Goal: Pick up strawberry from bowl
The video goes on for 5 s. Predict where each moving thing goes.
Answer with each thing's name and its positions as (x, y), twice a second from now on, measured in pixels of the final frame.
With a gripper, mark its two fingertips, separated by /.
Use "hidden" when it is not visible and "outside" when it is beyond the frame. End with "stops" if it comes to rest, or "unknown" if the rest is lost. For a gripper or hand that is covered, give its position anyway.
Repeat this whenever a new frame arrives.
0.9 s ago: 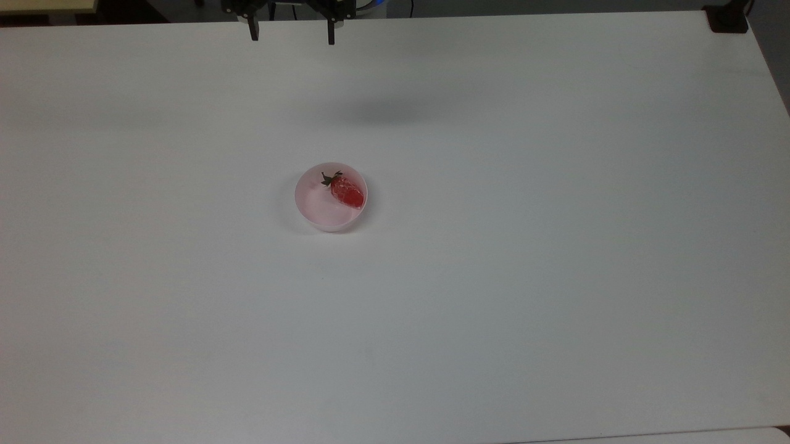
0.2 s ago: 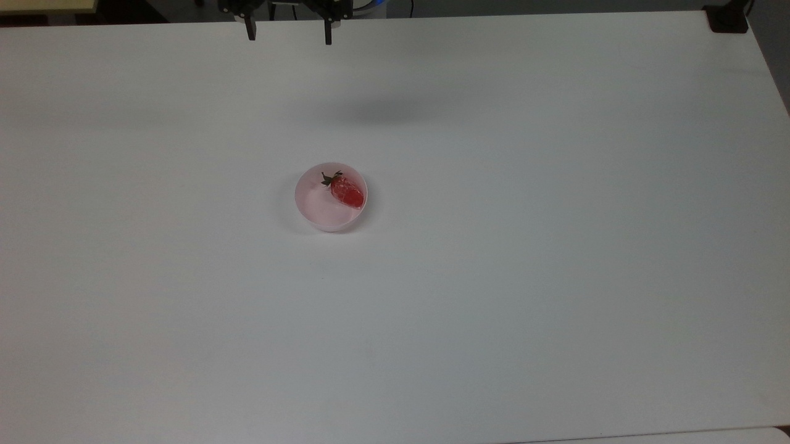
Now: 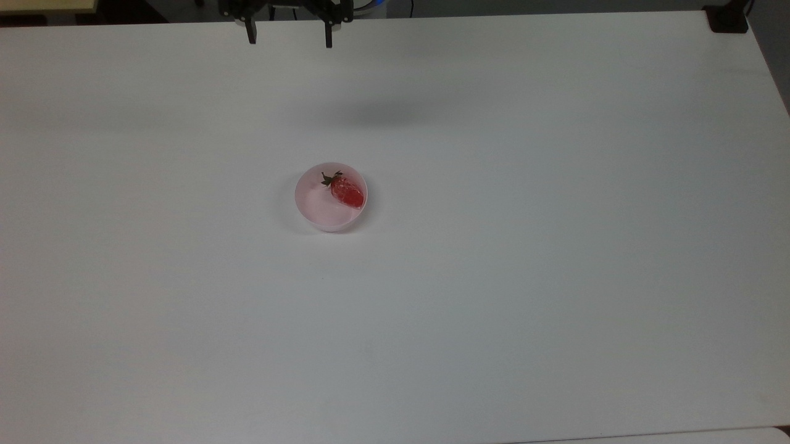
red strawberry: (344, 190) (344, 190) (344, 190) (344, 190) (340, 192) (331, 193) (328, 195) (327, 195) (313, 189) (262, 167) (165, 164)
gripper: (257, 43)/(325, 45) (295, 136)/(355, 126) (296, 161)/(349, 151) (302, 185)/(350, 176) (307, 192)/(351, 183) (313, 193)/(344, 187) (316, 194)/(341, 188) (316, 194)/(340, 188) (307, 191)/(331, 186) (254, 161)/(281, 157) (156, 163)/(182, 160)

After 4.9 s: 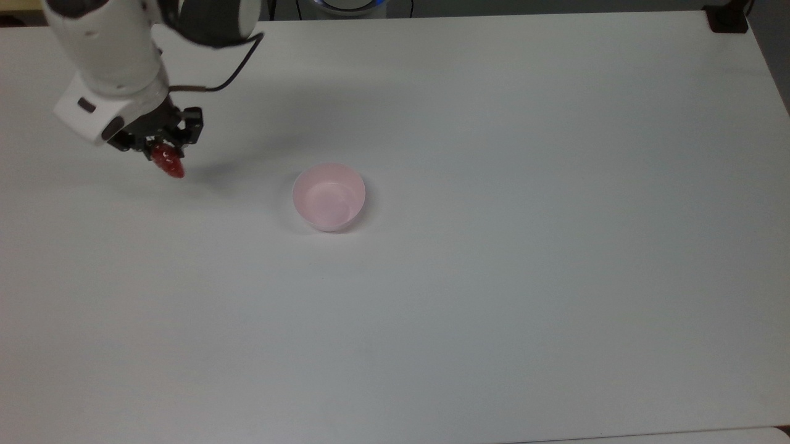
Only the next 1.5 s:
red strawberry: (164, 158) (168, 194) stops
gripper: (158, 157)/(184, 154) (161, 191)/(186, 188) (128, 185)/(186, 184) (198, 87)/(267, 94)

